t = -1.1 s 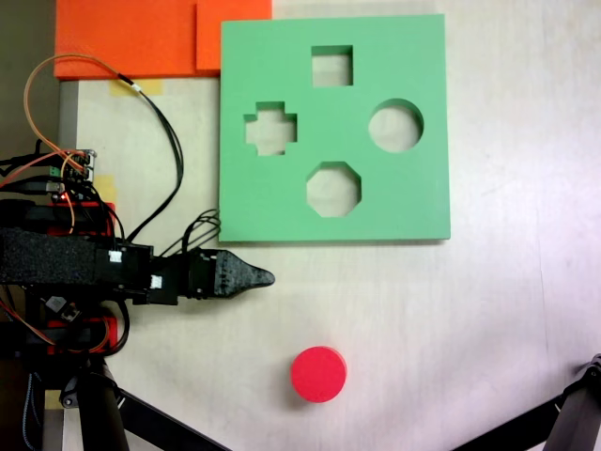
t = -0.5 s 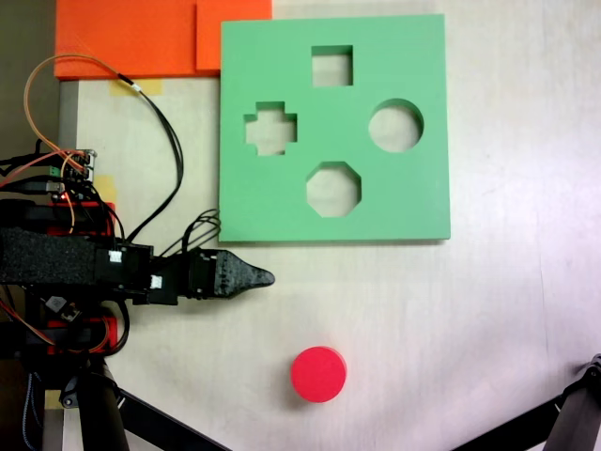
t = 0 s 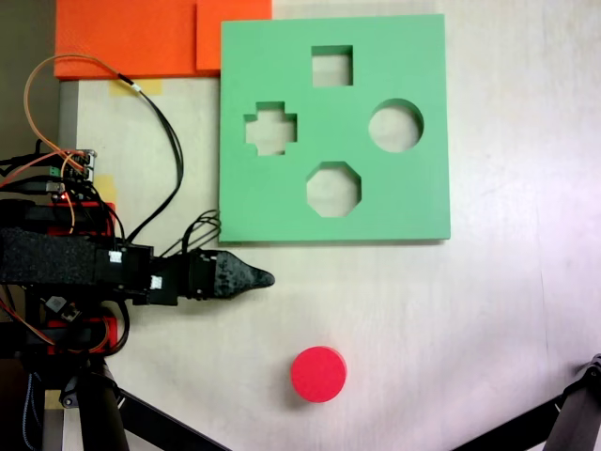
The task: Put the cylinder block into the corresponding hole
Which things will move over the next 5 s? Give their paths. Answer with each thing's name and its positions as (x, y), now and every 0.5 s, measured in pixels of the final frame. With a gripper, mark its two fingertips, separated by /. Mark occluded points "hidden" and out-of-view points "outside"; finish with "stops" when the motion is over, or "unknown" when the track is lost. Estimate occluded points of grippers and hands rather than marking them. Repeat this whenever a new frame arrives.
red cylinder block: (318, 374) (318, 374) (318, 374) (318, 374) (318, 374) (319, 374) (322, 376) (324, 378) (338, 325) (368, 194) (386, 128)
gripper: (266, 279)/(226, 278) (281, 320)/(271, 290) (264, 356)/(263, 309) (249, 371)/(261, 305) (295, 390)/(299, 322) (331, 418)/(339, 347) (348, 417)/(354, 362) (348, 409)/(353, 365) (355, 362)/(365, 320) (406, 195)/(388, 168) (420, 120)/(391, 105)

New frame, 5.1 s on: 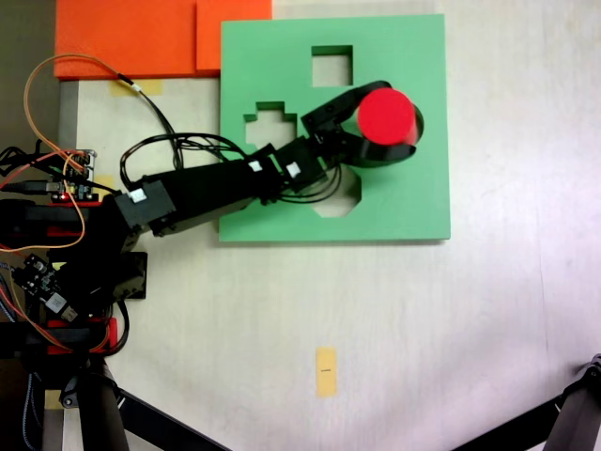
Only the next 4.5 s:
gripper: (425, 118)/(396, 103) (433, 110)/(402, 97) (433, 102)/(401, 91) (439, 107)/(407, 95) (439, 113)/(407, 102) (437, 124)/(401, 109) (383, 153)/(344, 130) (348, 218)/(324, 206) (305, 272)/(268, 274) (269, 275)/(231, 276)

